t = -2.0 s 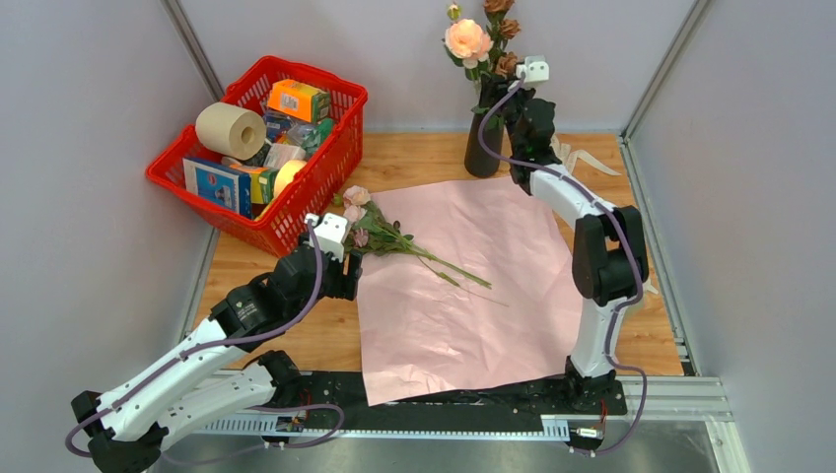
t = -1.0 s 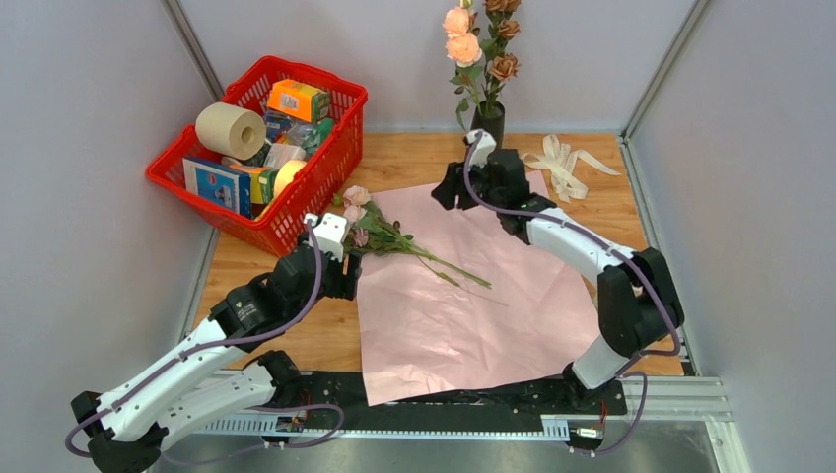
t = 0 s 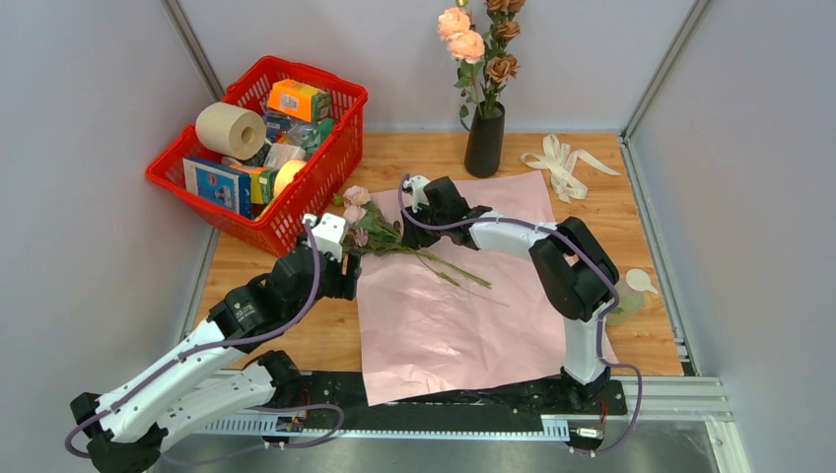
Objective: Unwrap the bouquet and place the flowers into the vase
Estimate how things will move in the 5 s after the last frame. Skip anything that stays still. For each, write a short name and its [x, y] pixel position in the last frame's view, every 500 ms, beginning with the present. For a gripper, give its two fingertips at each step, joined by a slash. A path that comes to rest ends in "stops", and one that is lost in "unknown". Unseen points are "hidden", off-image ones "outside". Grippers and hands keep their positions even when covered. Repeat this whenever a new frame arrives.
single cream rose stem: [389, 243] [389, 243] [390, 240] [394, 222] [410, 171] [488, 62] [504, 30] [500, 22] [497, 37] [494, 48] [491, 58]
robot's right gripper: [404, 243]/[410, 239] [405, 248]/[411, 244] [409, 250]/[410, 249] [405, 235]/[405, 235] [411, 192]/[412, 192] [485, 84]/[485, 84] [514, 23]/[515, 23] [515, 15]/[515, 15] [500, 52]/[500, 52] [483, 92]/[498, 91] [487, 113]/[507, 113]

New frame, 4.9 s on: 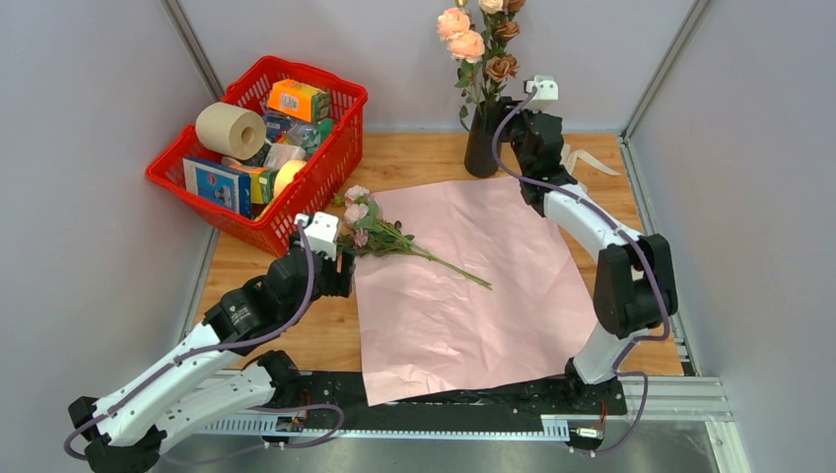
pale pink rose stem: [395, 234] [395, 234] [395, 234] [395, 234] [394, 234] [394, 234] [393, 234] [393, 231] [396, 195] [444, 132] [495, 66]
robot's left gripper: [324, 255]/[354, 264] [308, 251]/[339, 257] stops
robot's right gripper: [488, 107]/[509, 107] [463, 168]/[479, 167] [420, 224]/[431, 220] [410, 231]/[419, 227] [408, 239]/[415, 235] [404, 239]/[410, 236] [403, 241]/[410, 237] [405, 238]/[405, 238] [407, 209]/[408, 208] [438, 154]/[438, 154] [502, 84]/[503, 83]

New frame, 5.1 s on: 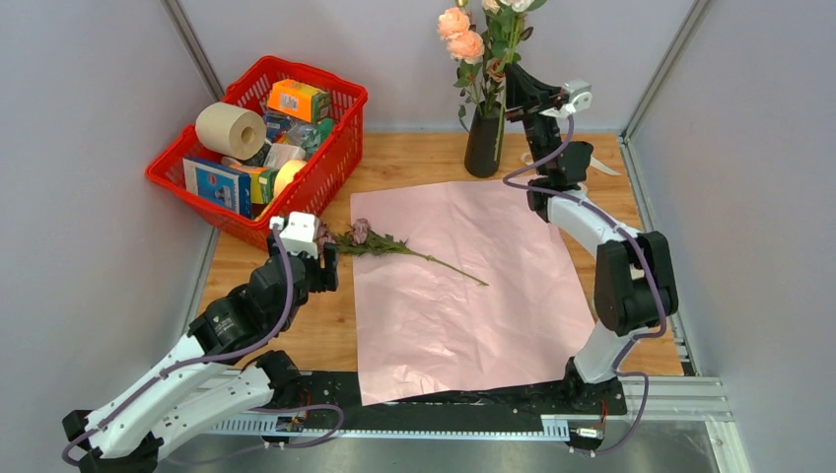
pale pink rose stem: [511, 47] [508, 29] [507, 30] [514, 49] [522, 72] stops
mauve rose stem: [383, 248] [383, 248] [383, 248] [383, 248] [383, 248] [383, 248] [383, 248] [383, 248] [383, 248] [380, 246] [399, 189]
robot's right gripper: [511, 63]/[512, 63] [516, 31]/[517, 31] [517, 25]/[518, 25] [506, 78]/[508, 77] [507, 77]/[524, 77] [461, 142]/[480, 138] [407, 221]/[421, 210] [401, 253]/[412, 241] [400, 255]/[405, 248] [402, 252]/[402, 252] [426, 201]/[427, 200]

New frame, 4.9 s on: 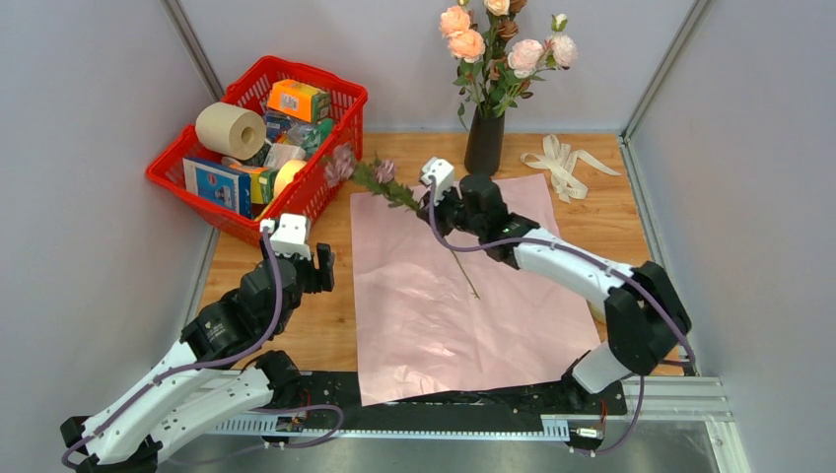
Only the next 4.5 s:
mauve rose stem: [395, 201] [439, 108] [486, 54] [497, 34] [492, 42] [481, 58] [462, 79] [453, 91] [453, 84] [453, 84]
robot's left gripper: [302, 248]/[333, 253] [302, 248]/[333, 253] [304, 249]/[336, 254] [304, 249]/[336, 254] [304, 249]/[336, 254] [305, 249]/[336, 254] [304, 249]/[336, 254] [304, 249]/[336, 254] [312, 250]/[344, 257] [324, 244]/[354, 251]
robot's right gripper: [419, 213]/[419, 213] [458, 136]/[459, 136] [487, 76]/[487, 76] [498, 38]/[499, 38] [499, 41]/[500, 41] [491, 75]/[492, 75] [486, 98]/[509, 92] [476, 126]/[512, 120] [463, 198]/[496, 192] [474, 233]/[505, 225]

